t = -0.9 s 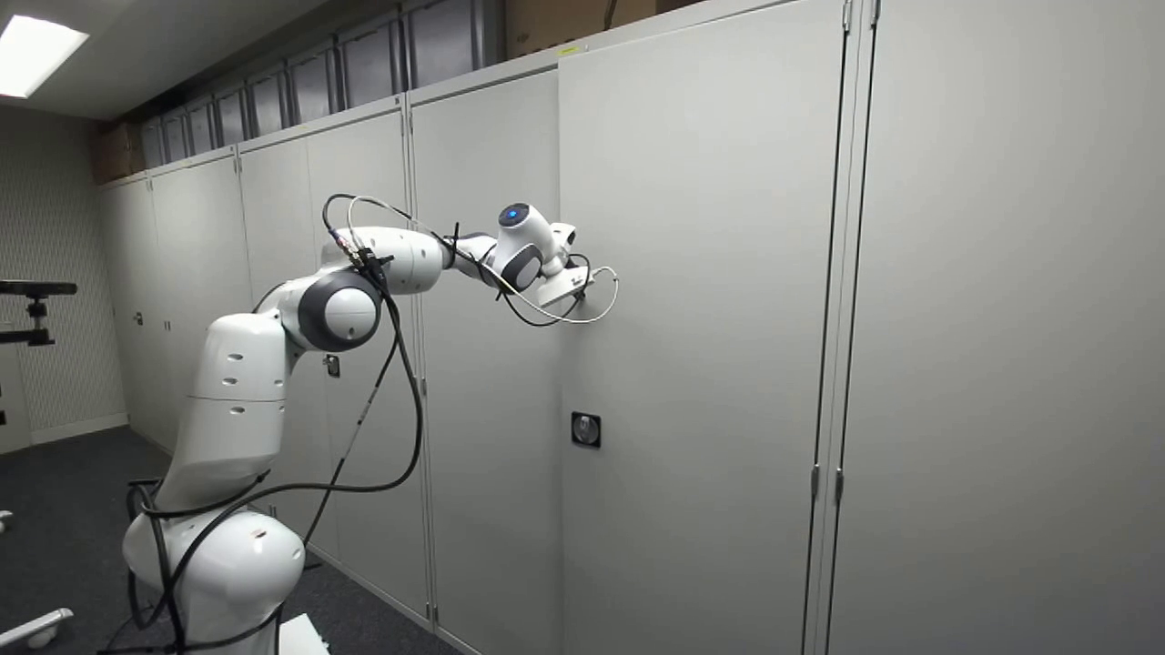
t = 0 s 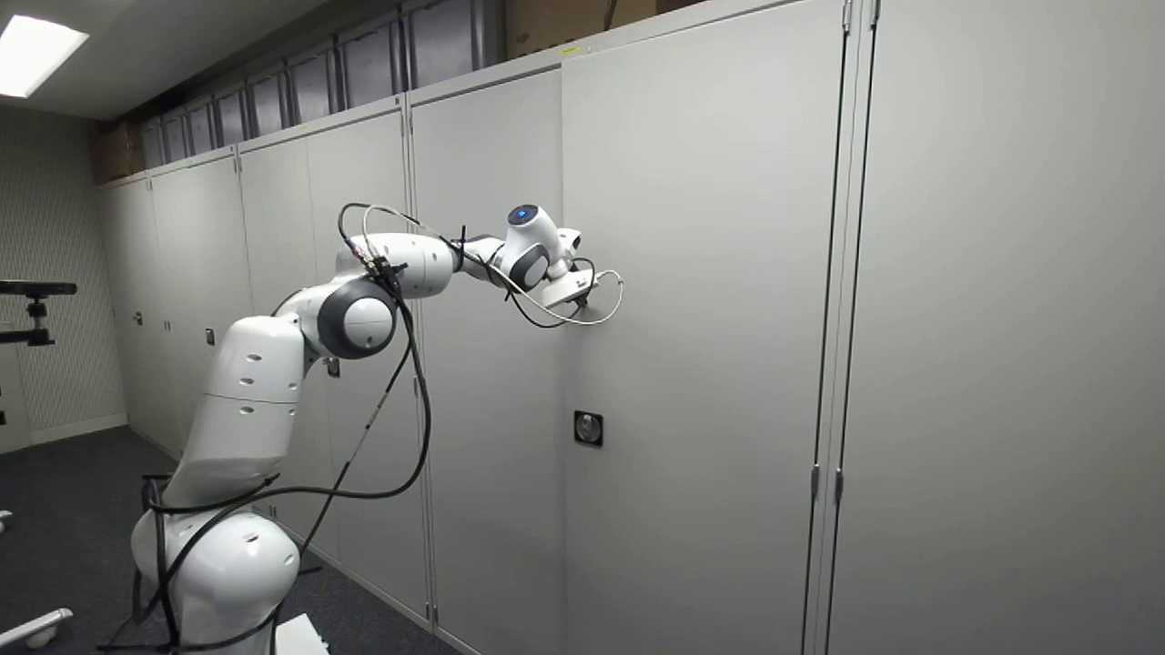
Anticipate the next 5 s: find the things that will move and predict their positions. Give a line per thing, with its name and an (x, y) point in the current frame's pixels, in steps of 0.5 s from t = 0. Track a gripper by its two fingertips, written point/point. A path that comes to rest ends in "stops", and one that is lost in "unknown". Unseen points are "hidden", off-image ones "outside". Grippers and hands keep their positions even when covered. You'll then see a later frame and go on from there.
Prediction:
gripper: (586, 305)/(586, 305) (586, 306)/(586, 306) (585, 306)/(585, 306) (584, 308)/(584, 308) (583, 310)/(583, 310) (583, 312)/(582, 312) (582, 312)/(582, 312) (576, 307)/(576, 307) (553, 310)/(553, 311) (520, 326)/(520, 326) (494, 336)/(491, 337)

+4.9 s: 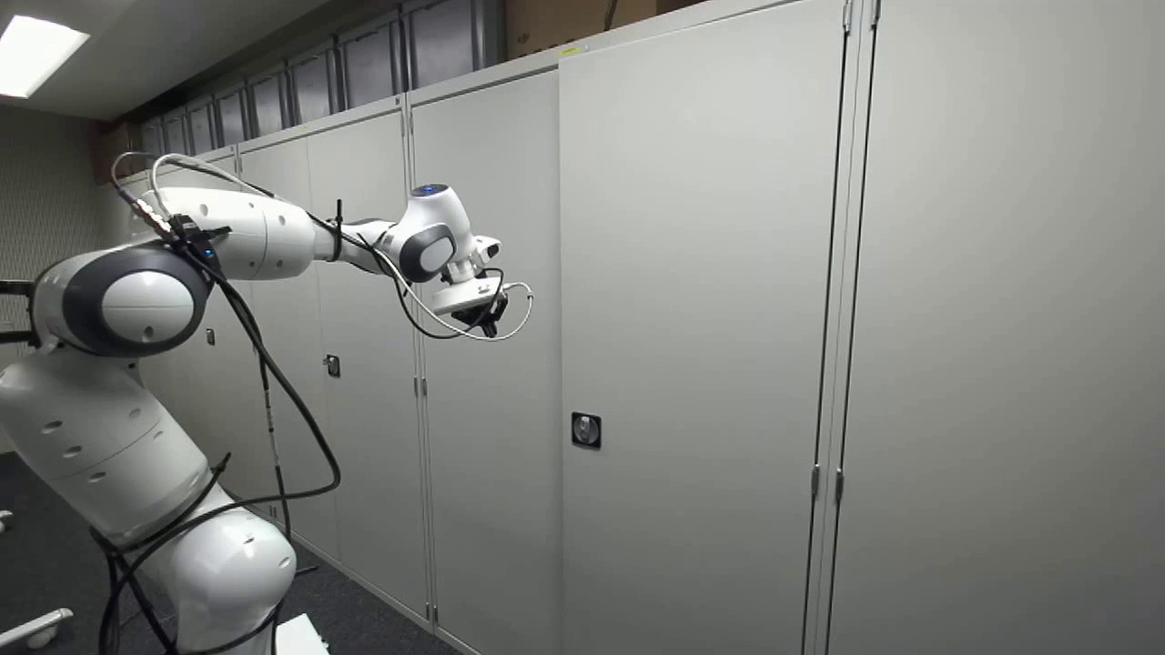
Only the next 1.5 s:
gripper: (496, 336)/(495, 336) (491, 334)/(471, 338) (497, 327)/(459, 336) (497, 328)/(458, 336)

